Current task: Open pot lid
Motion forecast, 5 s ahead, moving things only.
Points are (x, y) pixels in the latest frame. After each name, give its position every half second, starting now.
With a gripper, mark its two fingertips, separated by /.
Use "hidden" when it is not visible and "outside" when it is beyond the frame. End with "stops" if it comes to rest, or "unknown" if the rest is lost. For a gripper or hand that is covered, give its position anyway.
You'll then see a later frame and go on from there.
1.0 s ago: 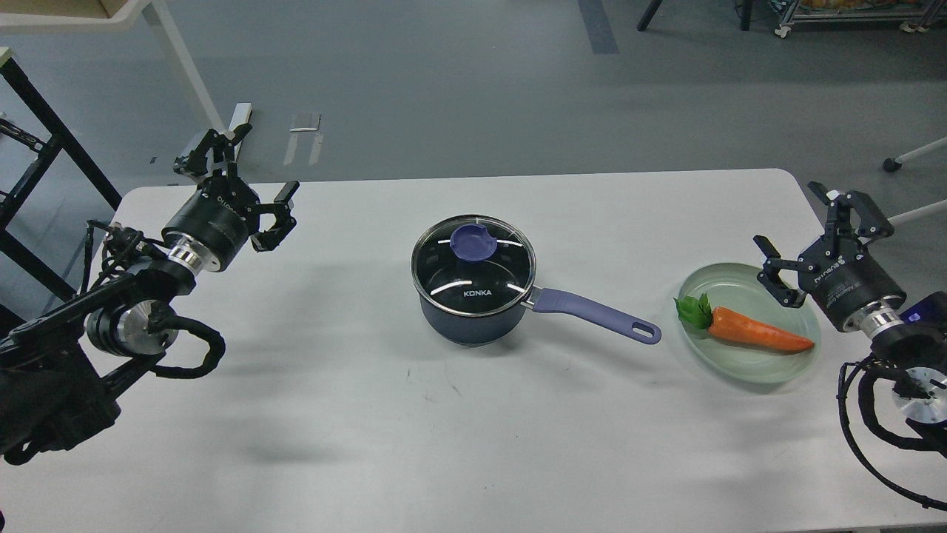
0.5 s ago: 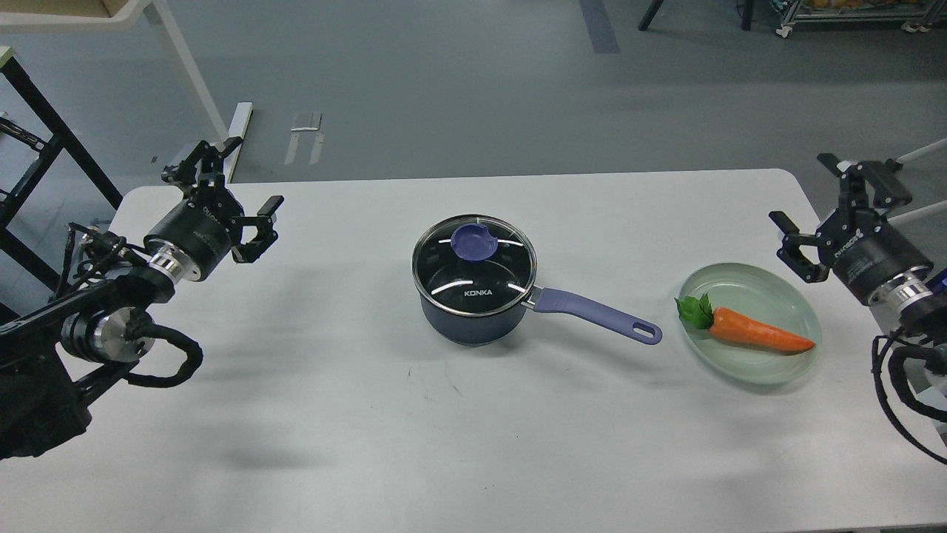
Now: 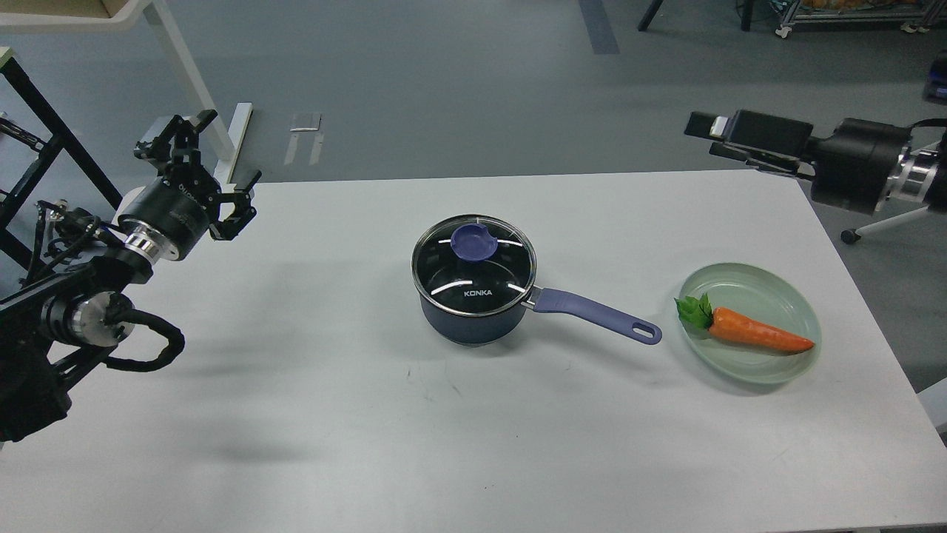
glass pot lid with purple knob: (473, 265) (473, 265) (473, 265) (473, 265) (476, 263) (478, 262) (478, 262) (479, 262) (480, 262) (482, 259) (455, 215)
robot's left gripper: (214, 117)/(255, 172) (219, 103)/(259, 160) (222, 103)/(262, 159) (224, 104)/(264, 160) (308, 89)/(312, 141) (472, 194)/(435, 155) (504, 236)/(473, 187) (499, 258)/(470, 210) (497, 263)/(467, 217) (493, 254)/(482, 237) (468, 212)/(456, 195)
robot's right gripper: (703, 109)/(721, 136) (596, 310)/(622, 268) (602, 341)/(620, 312) (596, 331)/(606, 315) stops

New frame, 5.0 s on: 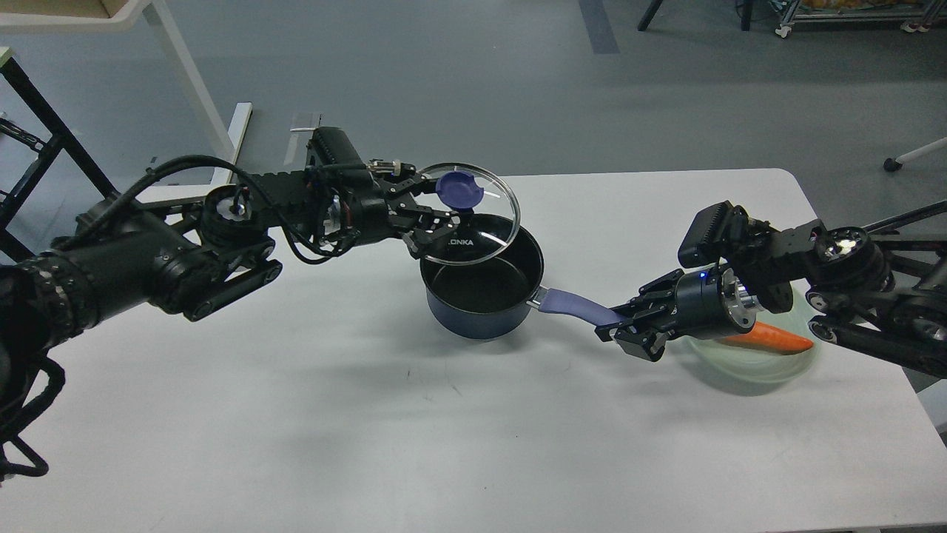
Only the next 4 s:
glass pot lid with purple knob: (460, 215) (301, 216) (247, 298) (243, 333) (243, 343) stops
robot's left gripper: (471, 214)/(460, 197) (304, 217)/(288, 201) (254, 306)/(238, 291) (249, 344)/(224, 324) (250, 350)/(210, 319) (245, 230)/(205, 237) (190, 109)/(212, 167) (182, 89)/(222, 148) (209, 123)/(248, 179)
robot's right gripper: (602, 334)/(611, 320) (601, 334)/(610, 319) (601, 333)/(610, 318) (601, 336)/(611, 321) (601, 336)/(611, 321) (602, 335)/(612, 320) (600, 345)/(621, 310) (633, 223)/(670, 205) (776, 89)/(758, 149)

